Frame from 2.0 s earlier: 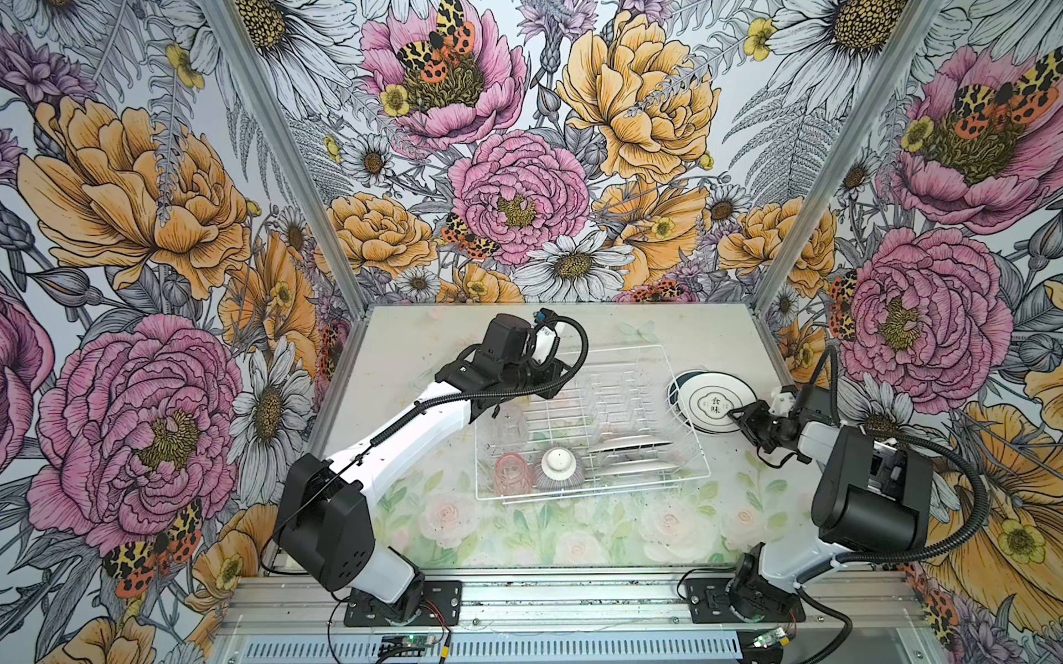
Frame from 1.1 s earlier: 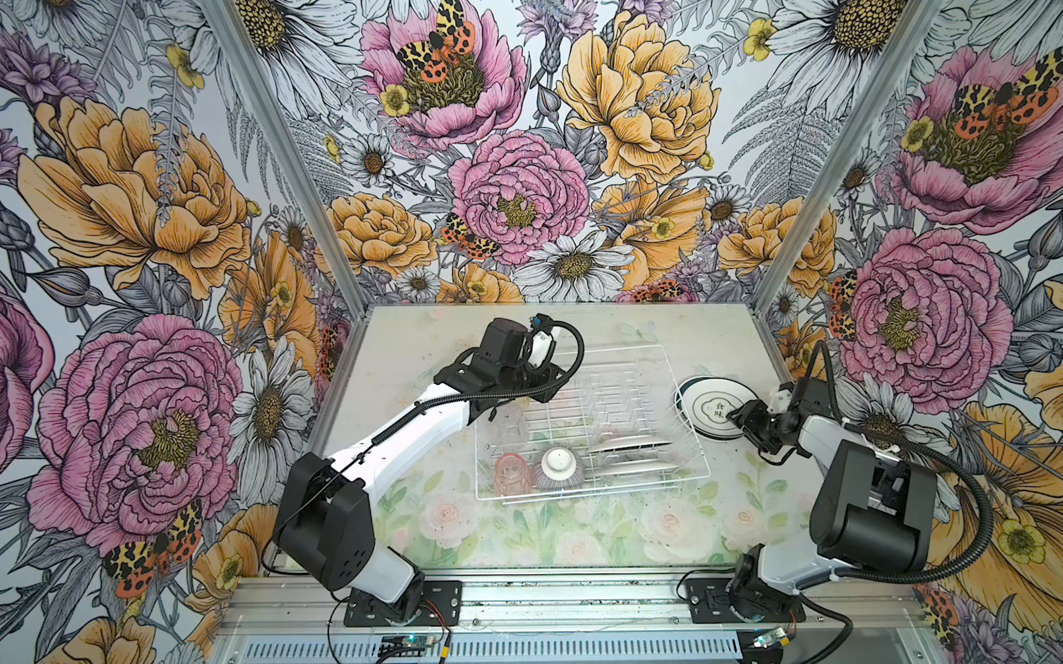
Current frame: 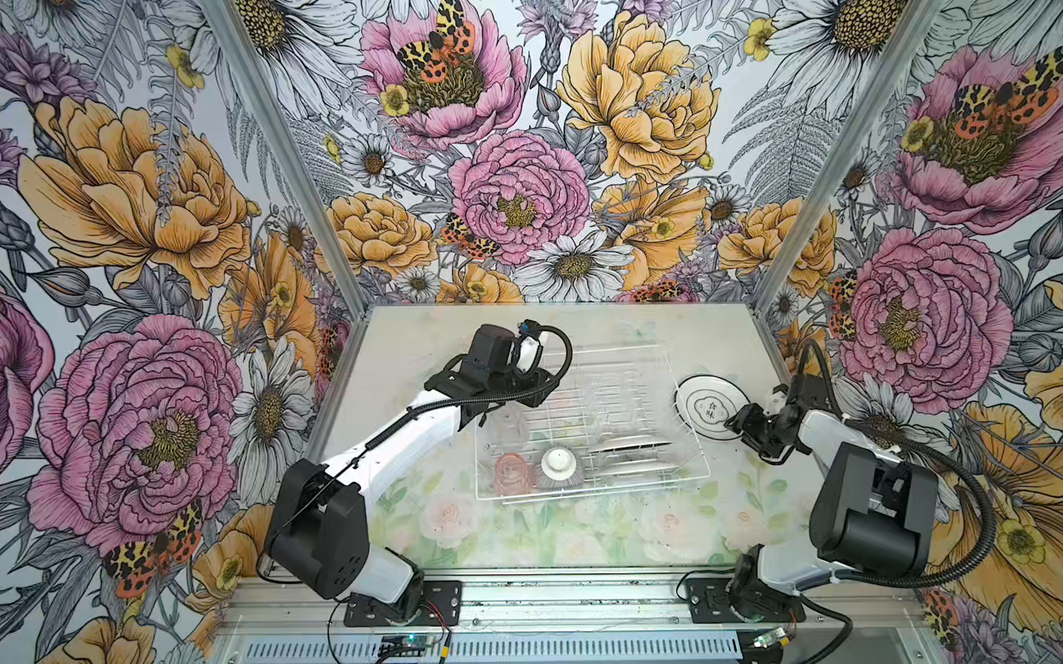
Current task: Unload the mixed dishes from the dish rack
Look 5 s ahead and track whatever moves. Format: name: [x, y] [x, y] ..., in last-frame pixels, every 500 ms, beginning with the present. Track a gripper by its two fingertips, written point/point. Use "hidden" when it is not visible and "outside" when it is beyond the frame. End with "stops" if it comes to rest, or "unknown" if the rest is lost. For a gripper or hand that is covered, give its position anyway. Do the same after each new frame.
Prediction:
plate with green and red rim: [628, 447] [628, 447] [628, 447] [628, 447] [628, 447] [628, 447] [628, 446] [628, 444] [628, 439] [628, 422] [629, 381]
robot's left gripper: [546, 378]/[558, 383] [548, 383]/[560, 388] [597, 407]/[609, 422] [622, 430]/[630, 451] [626, 436]/[632, 453] [622, 434]/[625, 445] [622, 426]/[624, 434] [622, 425]/[623, 430] [621, 420]/[622, 423] [620, 404]/[621, 407] [601, 368]/[603, 371]
robot's right gripper: [725, 424]/[742, 438] [735, 417]/[753, 432] [741, 385]/[762, 398] [735, 386]/[756, 398] [735, 386]/[756, 398] [735, 386]/[756, 398] [735, 386]/[756, 398] [735, 387]/[756, 399] [735, 387]/[756, 399] [730, 386]/[751, 398] [705, 383]/[721, 390]

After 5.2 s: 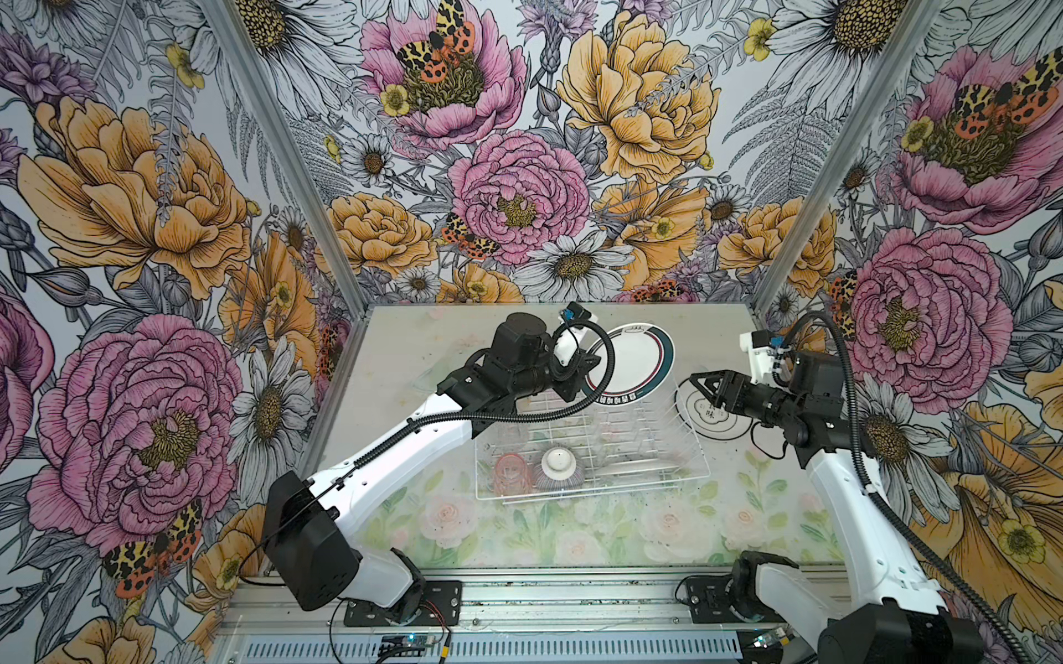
plate with green and red rim: [630, 364] [639, 352] [648, 352] [661, 345] [696, 329] [707, 354] [717, 380] [726, 401] [725, 406] stops
robot's left gripper: [597, 359]/[599, 360] [608, 352]/[610, 353] [618, 352]/[619, 352] [613, 353]/[622, 358] [557, 355]/[571, 361] [522, 369]/[540, 375] [533, 382]/[550, 391] stops
robot's right gripper: [691, 378]/[705, 382] [671, 364]/[679, 364] [670, 349]/[670, 349] [676, 343]/[676, 343] [722, 328]/[723, 329] [751, 367]/[752, 369] [747, 399]/[748, 402] [739, 406]/[741, 408] [734, 410]/[741, 419] [736, 424]/[746, 436] [738, 428]/[750, 439]

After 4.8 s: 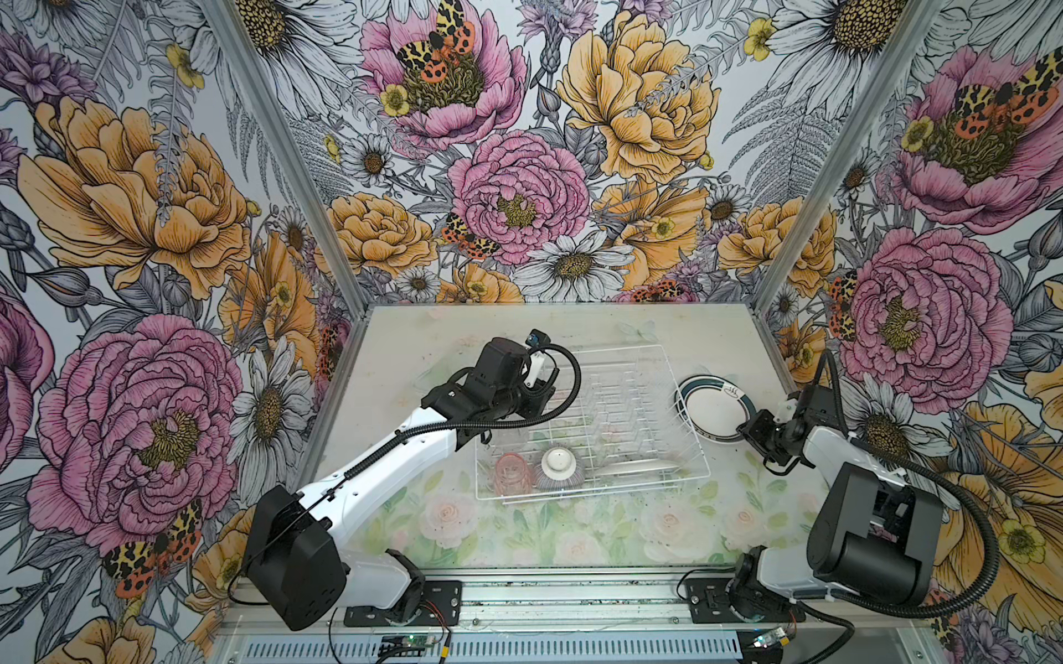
white plate with thin dark rim: [633, 468] [633, 468] [633, 468] hidden hidden hidden hidden hidden [630, 422] [624, 374] [631, 357]
robot's left gripper: [537, 382]/[554, 391] [561, 398]/[577, 412] [621, 453]/[630, 477] [638, 457]/[645, 481] [635, 452]/[639, 467] [635, 447]/[637, 453] [638, 448]/[638, 451] [636, 443]/[637, 445] [627, 413]/[628, 416] [581, 357]/[583, 358] [596, 351]/[598, 351]
robot's right gripper: [738, 428]/[749, 440] [744, 423]/[759, 435] [740, 392]/[758, 402] [737, 391]/[756, 401] [736, 390]/[755, 400] [736, 390]/[756, 400] [737, 390]/[757, 399] [737, 389]/[757, 399] [731, 386]/[750, 395] [705, 376]/[719, 380] [677, 373]/[683, 372]

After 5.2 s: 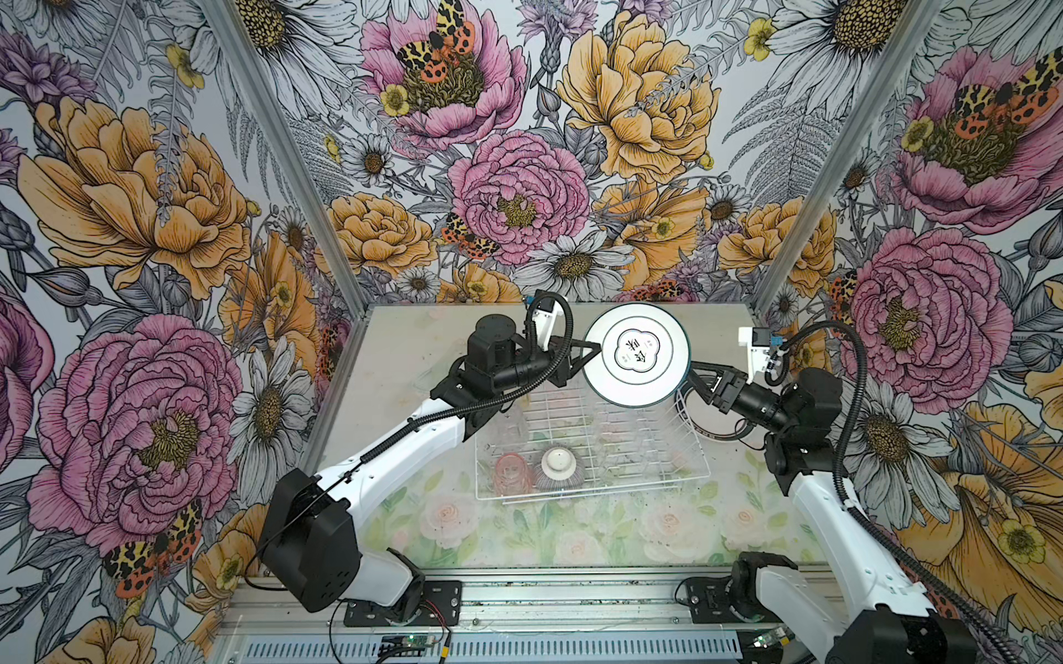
white plate with thin dark rim: [636, 354] [634, 351] [632, 349] [664, 348] [706, 346] [747, 345] [743, 390] [736, 401] [728, 405] stops
robot's left gripper: [598, 347]/[599, 348] [585, 340]/[587, 340] [592, 343]/[594, 343] [609, 345]/[610, 346] [607, 350]/[614, 352] [535, 362]/[548, 365] [492, 376]/[507, 377] stops
robot's right gripper: [679, 365]/[684, 364] [678, 362]/[682, 360] [671, 361]/[672, 358] [660, 355]/[660, 355] [666, 352]/[667, 352] [761, 357]/[762, 358] [758, 404]/[760, 407] [745, 415]/[747, 417] [739, 415]/[741, 418] [734, 416]/[742, 428] [734, 428]/[744, 439]

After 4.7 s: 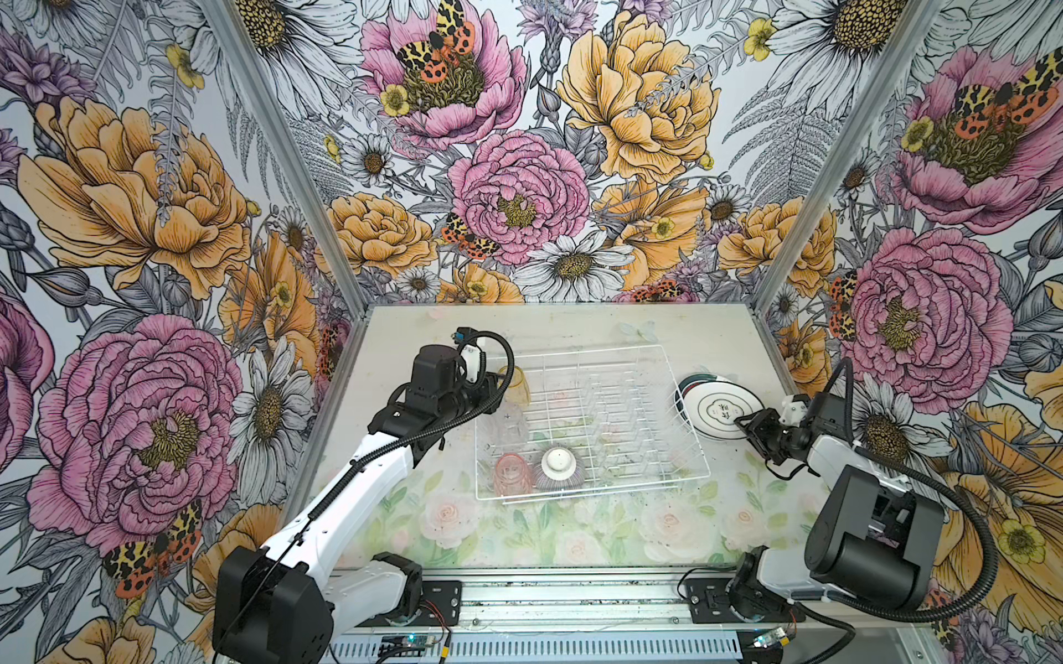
robot's left gripper: [494, 378]/[509, 380] [490, 380]/[505, 381] [488, 382]/[503, 382] [468, 402]/[483, 401] [468, 422]/[478, 422] [476, 420]/[481, 419] [480, 409]/[483, 408] [480, 405]/[483, 405] [479, 403]/[482, 403] [471, 393]/[489, 393] [480, 415]/[506, 421]
robot's right gripper: [735, 420]/[744, 432] [732, 426]/[746, 439] [733, 419]/[754, 435] [717, 383]/[737, 392] [683, 398]/[701, 403] [679, 404]/[690, 407] [681, 410]/[686, 411] [682, 409]/[684, 410] [679, 402]/[680, 403] [669, 397]/[691, 401] [673, 380]/[701, 385]

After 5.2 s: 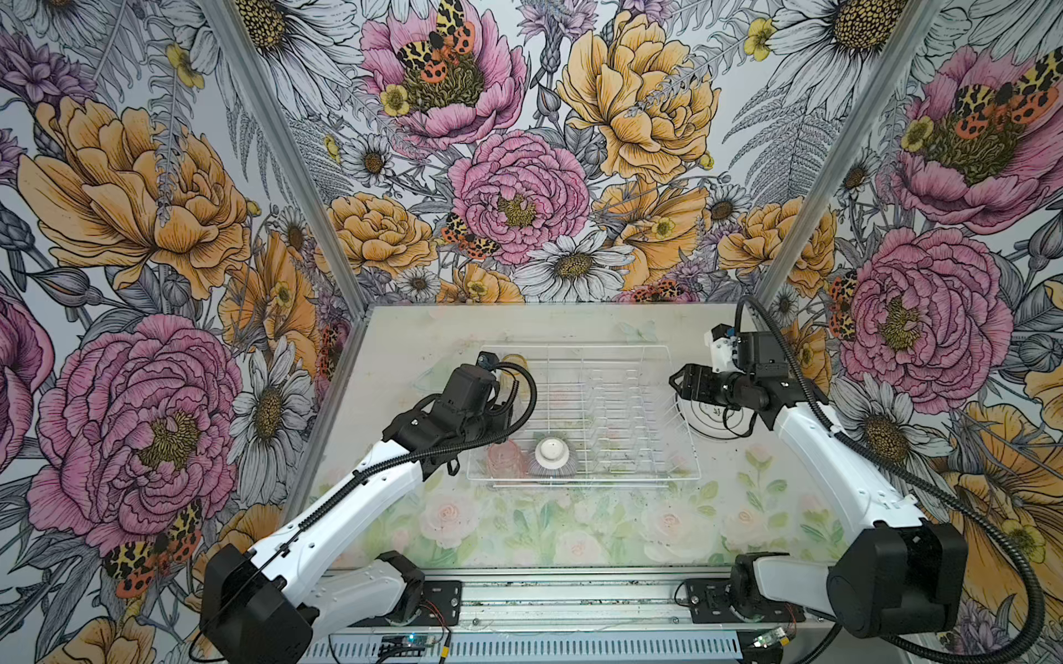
amber glass: [517, 375] hidden hidden hidden hidden hidden [517, 375] [517, 371] [521, 362] [546, 355] [571, 348]
robot's left gripper: [484, 407]/[510, 413] [492, 373]/[533, 382] [499, 370]/[534, 379] [503, 374]/[534, 383] [502, 367]/[536, 377] [503, 367]/[535, 376] [505, 369]/[533, 377] [506, 370]/[534, 378] [511, 355]/[539, 362] [537, 350]/[563, 355] [560, 345]/[580, 347]
robot's right gripper: [670, 380]/[697, 385] [668, 378]/[694, 382] [667, 378]/[693, 383] [666, 379]/[692, 384] [663, 382]/[689, 387] [662, 383]/[688, 388] [661, 384]/[687, 389] [659, 386]/[684, 392] [646, 385]/[664, 388] [624, 367]/[623, 371] [613, 365]/[608, 366]

